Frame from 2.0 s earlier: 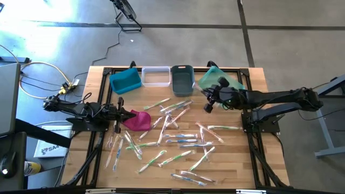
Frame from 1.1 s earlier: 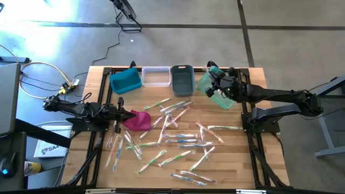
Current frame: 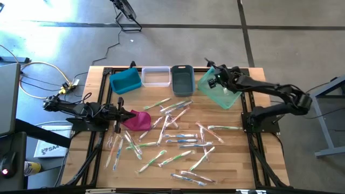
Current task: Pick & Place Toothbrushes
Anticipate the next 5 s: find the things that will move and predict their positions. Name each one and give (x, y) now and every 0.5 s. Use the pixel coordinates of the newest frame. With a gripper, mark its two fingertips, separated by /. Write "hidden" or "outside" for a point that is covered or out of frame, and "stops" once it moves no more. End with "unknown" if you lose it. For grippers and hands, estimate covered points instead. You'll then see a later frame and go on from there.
orange wrapped toothbrush: (218, 81) (219, 85) (220, 88) stops
robot's right gripper: (219, 74)/(219, 74) (217, 79)/(218, 79) (218, 83)/(219, 83) (218, 85)/(219, 84) (217, 84)/(220, 82) (211, 80)/(211, 80) (196, 83)/(196, 83) (193, 84)/(193, 84) stops

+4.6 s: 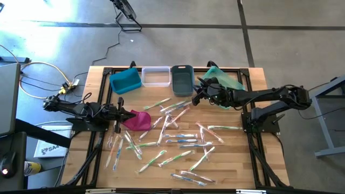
robot's left gripper: (137, 116)/(137, 116) (137, 116)/(137, 116) (137, 116)/(137, 116) (137, 116)/(137, 116) (136, 116)/(136, 116) (136, 116)/(136, 116) (136, 114)/(136, 114) (136, 111)/(136, 111) (138, 108)/(138, 108) (141, 109)/(141, 109) (142, 109)/(142, 109)
robot's right gripper: (193, 86)/(193, 86) (193, 87)/(193, 87) (192, 91)/(192, 91) (192, 92)/(192, 92) stops

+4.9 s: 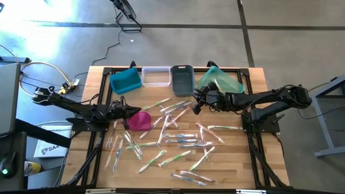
robot's right gripper: (192, 94)/(192, 94) (192, 94)/(192, 94) (191, 93)/(191, 93) (197, 92)/(197, 92) (208, 97)/(208, 97) (210, 102)/(210, 102) (213, 103)/(213, 103) (213, 103)/(213, 103) (212, 105)/(215, 101) (213, 108)/(215, 103) (218, 115)/(220, 110)

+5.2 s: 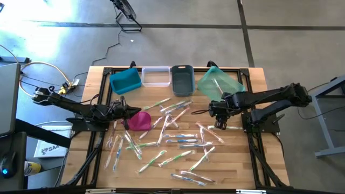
robot's right gripper: (218, 116)/(220, 111) (218, 120)/(220, 115) (221, 123)/(222, 119) (223, 127)/(225, 123) (224, 128)/(226, 124) (223, 129)/(225, 125) stops

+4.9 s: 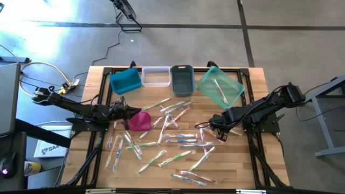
green wrapped toothbrush: (225, 129) (225, 129) (216, 124) (207, 117) (194, 106) (188, 97) (184, 89) (182, 82) (179, 74) stops
robot's right gripper: (223, 128)/(223, 128) (223, 128)/(223, 127) (215, 124)/(216, 123) (204, 119)/(204, 119) (186, 109)/(186, 108) (176, 89)/(176, 89) (175, 78)/(176, 78) (178, 67)/(178, 67) (179, 69)/(179, 69) (180, 73)/(180, 73) (182, 76)/(182, 76)

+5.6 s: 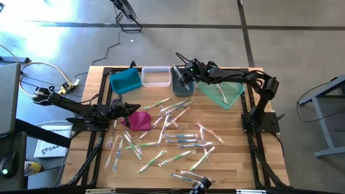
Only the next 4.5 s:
robot's right gripper: (183, 75)/(186, 73) (182, 75)/(185, 73) (179, 79)/(181, 77) (173, 81)/(173, 81) (169, 86)/(169, 86) (169, 87)/(169, 87) (165, 96)/(165, 96) (177, 98)/(177, 97) (192, 106)/(192, 106) (198, 113)/(198, 113)

